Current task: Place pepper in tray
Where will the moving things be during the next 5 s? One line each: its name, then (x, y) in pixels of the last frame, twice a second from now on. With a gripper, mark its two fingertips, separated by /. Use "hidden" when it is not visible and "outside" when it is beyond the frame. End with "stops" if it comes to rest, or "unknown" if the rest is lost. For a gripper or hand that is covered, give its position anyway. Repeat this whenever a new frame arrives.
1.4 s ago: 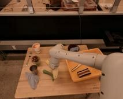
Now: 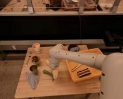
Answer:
green pepper: (49, 74) (49, 74) (49, 74) (49, 74) (49, 74) (49, 74) (49, 76) (48, 77) (49, 72) (51, 63) (64, 56)
robot's right gripper: (54, 77)/(49, 66) (54, 77)/(49, 66) (54, 77)/(49, 66) (53, 76)/(51, 63) (52, 77)/(49, 65) (50, 78)/(48, 68) (48, 77)/(48, 73) (48, 77)/(47, 75) (48, 73)/(47, 71) (51, 64)/(50, 61) (63, 55)/(62, 52)

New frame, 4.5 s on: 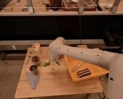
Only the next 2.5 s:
green pepper: (51, 63) (64, 56) (77, 50) (88, 54) (87, 60) (79, 70)
robot's right gripper: (51, 64)/(50, 61) (63, 55)/(62, 52) (76, 50)/(76, 47) (87, 55)/(87, 51) (87, 63)/(88, 53) (78, 71)/(78, 59)

